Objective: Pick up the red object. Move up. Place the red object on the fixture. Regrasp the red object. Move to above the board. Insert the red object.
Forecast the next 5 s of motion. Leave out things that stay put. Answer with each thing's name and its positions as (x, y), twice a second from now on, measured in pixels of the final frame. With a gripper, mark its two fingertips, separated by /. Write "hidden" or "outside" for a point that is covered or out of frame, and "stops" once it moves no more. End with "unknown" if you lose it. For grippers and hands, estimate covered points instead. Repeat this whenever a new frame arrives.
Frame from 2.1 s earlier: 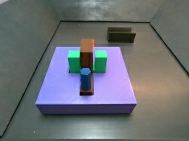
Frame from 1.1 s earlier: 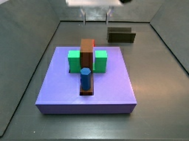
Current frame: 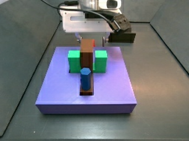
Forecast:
red peg: (92, 48) (92, 48) (92, 48) (92, 48) (92, 48) (92, 48) (92, 47) (91, 46) (91, 41) (96, 31) (103, 21)
gripper: (103, 47)/(83, 47) (105, 48)/(84, 49) (104, 51)/(83, 51) (103, 51)/(83, 51) (102, 52)/(82, 53) (96, 52)/(87, 52) (97, 52)/(88, 52) (95, 50)/(87, 50) (95, 45)/(86, 45) (98, 36)/(89, 37) (108, 22)/(98, 22)

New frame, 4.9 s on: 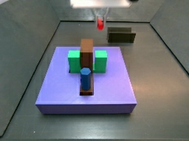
red peg: (100, 24) (113, 11) (120, 8) (123, 15) (125, 25) (123, 28) (123, 31) stops
gripper: (106, 26)/(96, 26) (119, 9)/(108, 9) (126, 5)/(116, 6) (128, 11)/(119, 12) (130, 23)/(122, 23) (129, 26)/(120, 26) (128, 29)/(120, 29) (129, 29)/(120, 29) (134, 26)/(115, 27) (136, 14)/(116, 14) (135, 18)/(116, 16)

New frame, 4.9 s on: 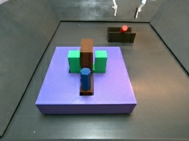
gripper: (135, 17)/(116, 15) (135, 22)/(117, 20) (134, 24)/(116, 22) (133, 27)/(116, 26) (136, 21)/(118, 22) (137, 22)/(118, 22) (135, 24)/(116, 27) (134, 27)/(115, 28) (134, 30)/(115, 29) stops

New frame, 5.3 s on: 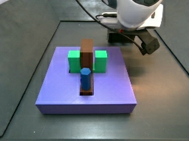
red peg: (123, 31) hidden hidden hidden hidden hidden hidden hidden hidden (93, 0) (90, 5)
gripper: (134, 30)/(115, 29) (129, 30)/(121, 29) (128, 29)/(120, 29) (128, 29)/(119, 29) (132, 7)/(123, 7) outside outside outside outside outside outside

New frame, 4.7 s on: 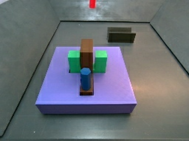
red peg: (93, 0) (89, 9) (88, 19) (91, 32) (92, 31) (90, 31) (88, 34) (88, 39) (87, 40) (87, 43) (87, 45)
gripper: outside outside (91, 14)/(78, 15) (96, 29)/(84, 29) (98, 29)/(85, 28) (97, 27)/(85, 26) (95, 29)/(82, 28) (94, 35)/(82, 34) (93, 37)/(81, 36) (93, 39)/(81, 39) (94, 41)/(83, 42)

